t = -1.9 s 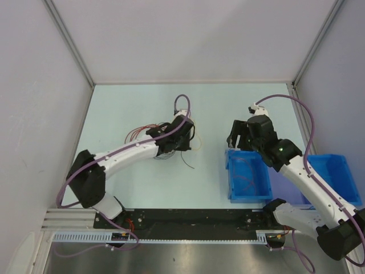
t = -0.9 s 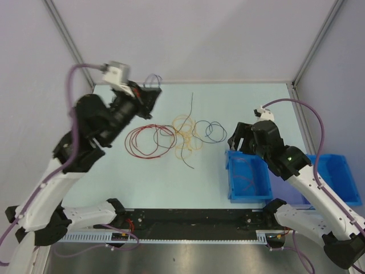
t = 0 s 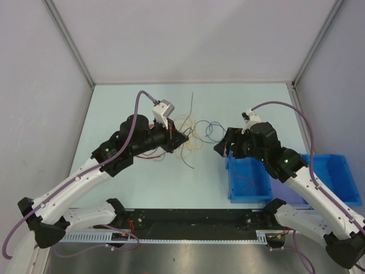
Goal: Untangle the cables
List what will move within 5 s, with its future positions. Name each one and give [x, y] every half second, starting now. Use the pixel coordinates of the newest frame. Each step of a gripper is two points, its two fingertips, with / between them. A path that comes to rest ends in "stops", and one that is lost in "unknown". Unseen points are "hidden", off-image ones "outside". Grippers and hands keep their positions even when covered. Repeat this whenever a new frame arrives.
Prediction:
short blue cable: [180, 139] [184, 139] [189, 139] [192, 140] [193, 140] [194, 137] [202, 130] [222, 120] [259, 102] [286, 111] hidden
robot's left gripper: [189, 138]/[189, 138] [191, 136]/[191, 136] [194, 136]/[194, 136] [193, 135]/[193, 135] [193, 133]/[193, 133] [191, 132]/[191, 132] [176, 134]/[194, 139] [166, 142]/[185, 146] [159, 153]/[178, 157] [156, 158]/[175, 162] [154, 162]/[173, 166]
robot's right gripper: [215, 147]/[229, 147] [202, 156]/[215, 151] [198, 150]/[212, 144] [192, 149]/[206, 142] [192, 144]/[198, 142] [196, 141]/[196, 141] [213, 130]/[213, 130] [234, 117]/[234, 117] [273, 105]/[273, 105] [300, 118]/[300, 118] [335, 141]/[335, 141]

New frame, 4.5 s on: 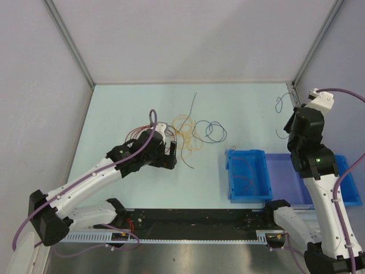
short blue cable: [286, 111] hidden [350, 176] hidden hidden hidden hidden hidden hidden hidden hidden
robot's left gripper: [156, 157]/[175, 161] [154, 162]/[173, 166] [155, 161]/[174, 166] [156, 162]/[174, 166] [156, 161]/[175, 166] [167, 157]/[185, 161] [189, 145]/[205, 150] [201, 144]/[215, 150] [207, 142]/[219, 148] [209, 140]/[220, 146] [212, 140]/[220, 145]
robot's right gripper: [299, 117]/[299, 117] [333, 139]/[333, 139] [355, 159]/[355, 159] [356, 150]/outside [342, 140]/[354, 166] [286, 116]/[305, 131] [247, 114]/[268, 122] [245, 116]/[266, 124] [244, 118]/[264, 126] stops

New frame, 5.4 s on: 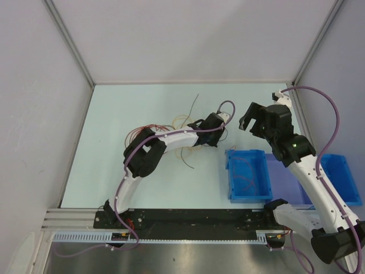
long blue cable: [213, 132] [211, 121] [200, 125] [196, 137] [200, 146] [201, 151] [201, 156] [197, 157] [199, 148] [201, 129] [209, 125]
yellow cable: [187, 134] [187, 134] [188, 135] [189, 138] [191, 143] [192, 145] [192, 144] [191, 145] [191, 143] [191, 139] [191, 137]
robot's left gripper: [217, 142]/[217, 142] [217, 123]/[217, 123] [197, 97]/[197, 97] [201, 121]/[201, 121] [201, 130]/[201, 130] [203, 136]/[203, 136] [204, 141]/[204, 141] [203, 143]/[203, 143] [194, 138]/[204, 154] [192, 146]/[203, 155] [196, 145]/[202, 149]
robot's right gripper: [242, 120]/[262, 127] [242, 121]/[262, 127] [238, 122]/[258, 126] [226, 126]/[245, 125] [216, 134]/[231, 125] [209, 139]/[223, 128] [211, 135]/[216, 131] [209, 136]/[209, 136] [211, 129]/[211, 129] [220, 111]/[220, 111] [226, 105]/[226, 105]

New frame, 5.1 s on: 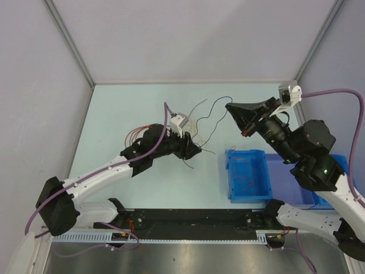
long blue cable: [210, 125] [230, 114] [231, 111] [247, 109] [277, 106] [300, 109] [316, 110] hidden hidden hidden hidden
robot's left gripper: [195, 146]/[201, 150] [185, 157]/[195, 162] [188, 159]/[202, 166] [187, 160]/[201, 166] [181, 166]/[195, 172] stops
robot's right gripper: [228, 103]/[228, 103] [255, 78]/[255, 78] [250, 78]/[250, 78] [273, 85]/[273, 85] [303, 85]/[303, 85] [327, 91]/[327, 91] [347, 92]/[347, 92] outside outside outside outside

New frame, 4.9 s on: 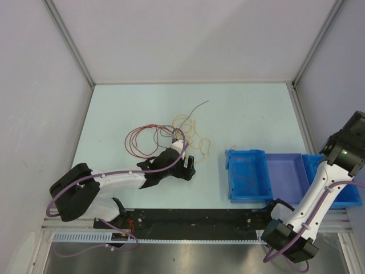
robot's left gripper: [180, 166]/[195, 171] [180, 166]/[195, 171] [181, 165]/[195, 171] [180, 165]/[195, 171] [180, 165]/[195, 171] [180, 167]/[194, 172] [180, 166]/[194, 172] [180, 166]/[194, 172] [178, 161]/[194, 166] [167, 144]/[184, 146] [152, 142]/[167, 142]
robot's right gripper: outside outside outside outside [364, 154]/[364, 154] [363, 148]/outside [353, 134]/[359, 157] [269, 108]/[283, 121] [236, 114]/[257, 120] [237, 124]/[259, 126] [231, 128]/[251, 127]

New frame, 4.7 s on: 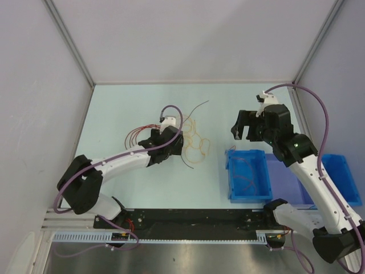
red cable: [151, 140] [151, 140] [151, 140] [151, 139] [152, 135] [154, 113] [164, 101] [172, 143] [170, 148] [170, 152] [171, 154]
robot's left gripper: [160, 145]/[176, 146] [150, 142]/[164, 141] [160, 134]/[172, 133] [164, 133]/[171, 132] [167, 128]/[167, 128] [152, 64]/[152, 64] [170, 105]/[170, 105] [170, 141]/[170, 141] [163, 159]/[163, 159] [163, 163]/[163, 163] [163, 162]/[163, 162]
robot's right gripper: [233, 129]/[253, 129] [230, 129]/[249, 128] [228, 130]/[247, 129] [228, 130]/[246, 130] [227, 131]/[246, 131] [224, 131]/[242, 131] [224, 130]/[241, 131] [214, 134]/[231, 134] [200, 144]/[217, 143] [191, 147]/[208, 147] [187, 151]/[200, 152]

